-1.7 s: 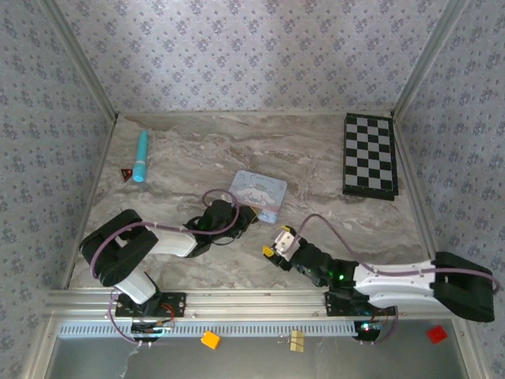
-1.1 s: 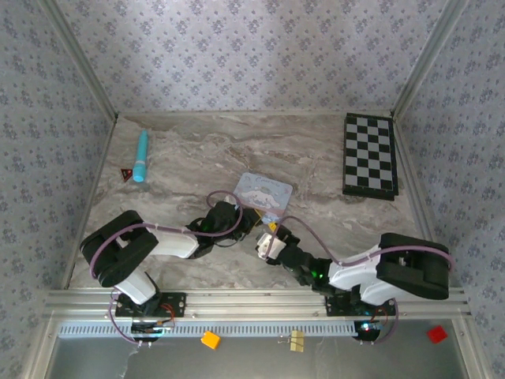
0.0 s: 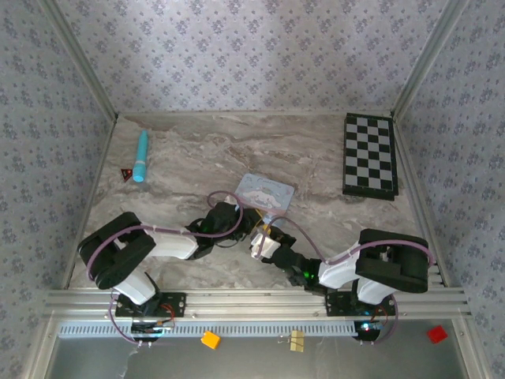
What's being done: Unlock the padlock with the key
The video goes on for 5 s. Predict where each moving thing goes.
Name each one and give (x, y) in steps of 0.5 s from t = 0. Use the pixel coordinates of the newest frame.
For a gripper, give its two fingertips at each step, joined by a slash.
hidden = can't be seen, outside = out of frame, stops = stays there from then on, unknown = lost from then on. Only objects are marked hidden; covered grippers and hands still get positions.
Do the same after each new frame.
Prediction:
light blue cartoon tin box: (264, 199) (263, 199) (263, 199) (263, 198) (263, 198) (263, 198) (264, 198) (266, 196) (269, 193) (271, 190) (280, 183)
small black padlock: hidden hidden hidden hidden hidden hidden hidden hidden (269, 218) (275, 215) (288, 206)
robot's left gripper: (260, 218)/(261, 216) (259, 218)/(261, 216) (260, 217)/(261, 215) (259, 217)/(260, 215) (259, 217)/(260, 215) (260, 217)/(261, 215) (259, 216)/(261, 214) (260, 218)/(262, 216) (258, 225)/(263, 217) (236, 200)/(253, 187) (234, 194)/(256, 186)
robot's right gripper: (262, 231)/(265, 227) (264, 229)/(264, 228) (264, 228)/(266, 226) (264, 227)/(265, 226) (262, 227)/(266, 224) (262, 226)/(265, 224) (262, 226)/(263, 225) (264, 228)/(264, 228) (273, 230)/(273, 230) (277, 228)/(277, 228) (289, 218)/(289, 218)

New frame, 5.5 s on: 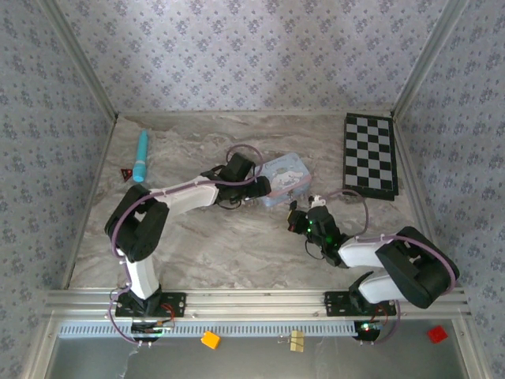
light blue cartoon tin box: (282, 179) (281, 179) (279, 178) (277, 178) (276, 178) (276, 178) (270, 176) (260, 172) stops
small black padlock: (293, 201) (294, 197) (295, 193) (296, 189) (300, 191) (303, 192) hidden hidden hidden hidden hidden
robot's left gripper: (245, 196)/(266, 189) (248, 195)/(268, 189) (254, 198)/(273, 192) (255, 199)/(274, 193) (256, 199)/(275, 193) (256, 200)/(275, 193) (242, 194)/(260, 187) (209, 189)/(229, 182) (175, 200)/(198, 195) (165, 204)/(189, 198) (162, 207)/(186, 201)
robot's right gripper: (291, 213)/(291, 213) (293, 206)/(293, 206) (293, 202)/(293, 202) (293, 198)/(293, 198) (292, 195)/(292, 195) (303, 197)/(303, 197) (303, 207)/(303, 207) (294, 216)/(295, 216) (294, 216)/(294, 216) (289, 217)/(289, 217) (284, 222)/(292, 217)

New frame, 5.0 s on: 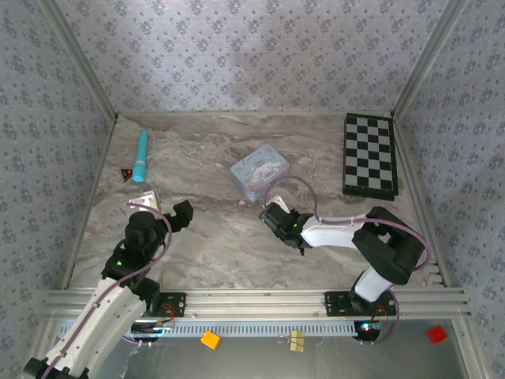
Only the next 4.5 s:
robot's left gripper: (162, 207)/(186, 201) (157, 212)/(182, 204) (146, 195)/(174, 185) (145, 189)/(174, 185) (136, 190)/(165, 187) (138, 182)/(165, 178) stops
robot's right gripper: (284, 222)/(292, 217) (275, 212)/(290, 203) (310, 190)/(334, 190) (323, 198)/(348, 198) (337, 192)/(362, 196) (339, 192)/(364, 196) (340, 190)/(366, 192) (340, 183)/(366, 185) stops

